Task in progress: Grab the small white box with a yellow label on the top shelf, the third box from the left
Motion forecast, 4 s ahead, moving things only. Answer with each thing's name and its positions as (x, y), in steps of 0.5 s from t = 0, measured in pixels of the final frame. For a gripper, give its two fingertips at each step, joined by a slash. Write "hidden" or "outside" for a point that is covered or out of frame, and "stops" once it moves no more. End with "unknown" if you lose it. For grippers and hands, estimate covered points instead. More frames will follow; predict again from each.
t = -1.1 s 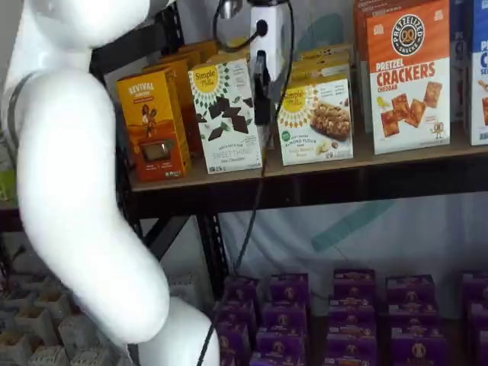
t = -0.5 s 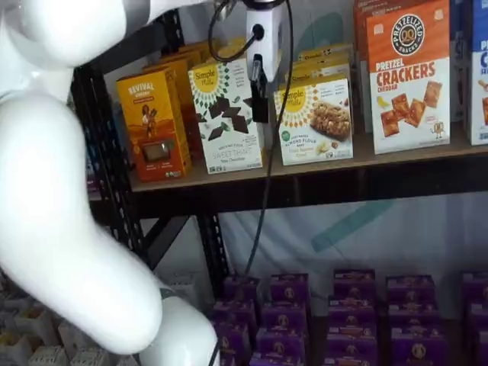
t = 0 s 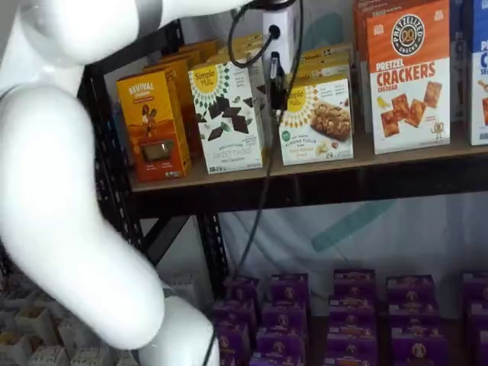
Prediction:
gripper: (281, 108)/(288, 73) (294, 110)/(299, 79) (294, 114)/(300, 88) (294, 115)/(300, 92) (295, 120)/(301, 99) (296, 121)/(301, 102) (298, 122)/(302, 106) (298, 121)/(301, 108) (298, 120)/(301, 110)

